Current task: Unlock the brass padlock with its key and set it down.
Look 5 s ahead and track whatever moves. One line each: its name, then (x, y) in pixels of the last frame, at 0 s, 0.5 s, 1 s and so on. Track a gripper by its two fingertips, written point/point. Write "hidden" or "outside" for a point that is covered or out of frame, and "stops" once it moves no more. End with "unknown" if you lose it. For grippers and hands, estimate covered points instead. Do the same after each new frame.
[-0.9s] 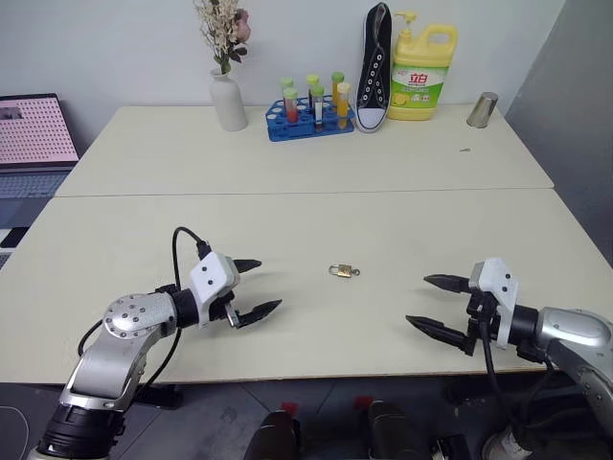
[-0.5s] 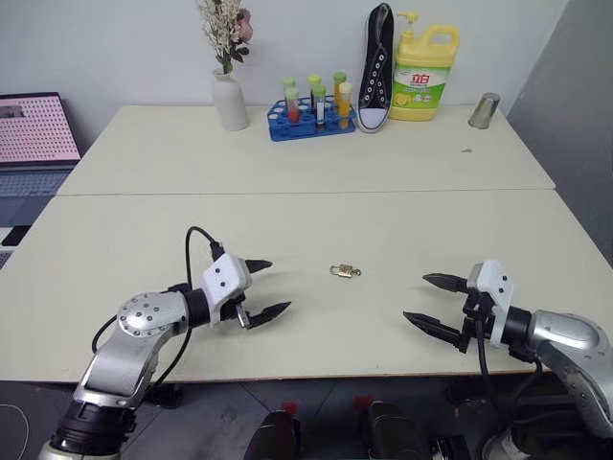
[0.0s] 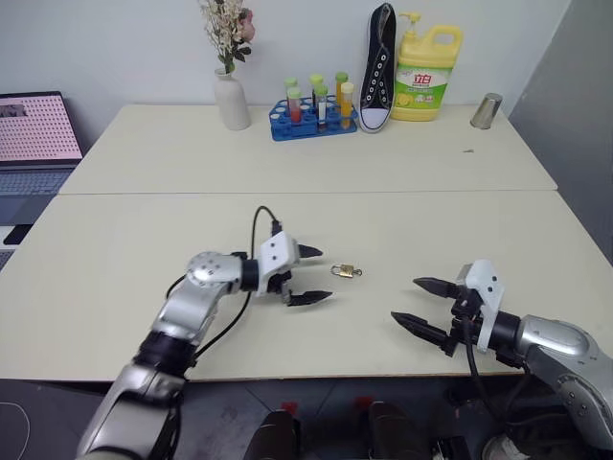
brass padlock: (342, 271) (345, 271) (339, 278) (324, 279) (319, 278) (320, 279) (323, 281) (329, 283) (330, 281) (328, 285) (326, 286)
small silver key: (356, 272) (358, 272) (353, 277) (340, 278) (335, 277) (336, 279) (339, 281) (344, 284) stops
left gripper: (324, 253)/(333, 292) (348, 254)/(352, 290) (344, 266)/(347, 289) (329, 271)/(329, 285) (325, 269)/(324, 284) (326, 269)/(324, 285) (328, 271)/(326, 287) (334, 273)/(332, 288) (334, 271)/(332, 286) (334, 275)/(331, 289) (331, 275)/(329, 291)
right gripper: (413, 281)/(391, 312) (413, 284)/(387, 312) (408, 283)/(383, 314) (397, 279)/(374, 313) (362, 273)/(344, 307) (340, 275)/(331, 295) (336, 279)/(333, 286) (341, 284)/(339, 288) (340, 283)/(339, 285) (343, 286)/(336, 295) (354, 277)/(341, 306)

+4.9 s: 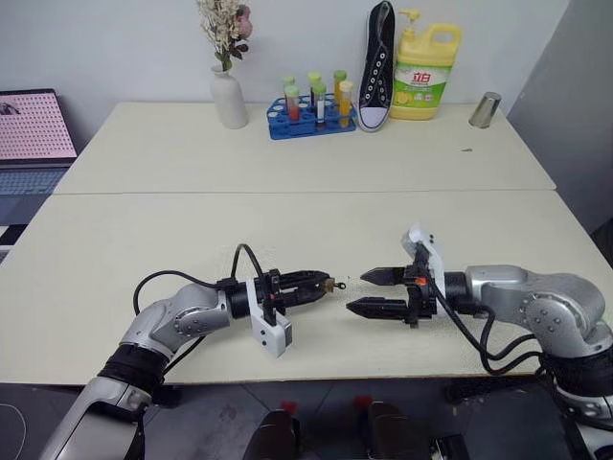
left gripper: (330, 275)/(328, 290) (335, 276)/(332, 291) (334, 277)/(332, 297) (332, 278)/(332, 302) (307, 262)/(316, 300) (320, 268)/(316, 282) (325, 278)/(320, 283) (325, 279)/(322, 282) (318, 280)/(316, 283) (304, 274)/(308, 311) (290, 271)/(301, 319)
right gripper: (359, 277)/(346, 306) (335, 277)/(320, 305) (330, 280)/(320, 299) (326, 283)/(321, 294) (330, 279)/(327, 288) (331, 278)/(328, 289) (330, 279)/(327, 289) (329, 280)/(326, 289) (328, 281)/(325, 291) (330, 286)/(327, 296) (344, 277)/(334, 292)

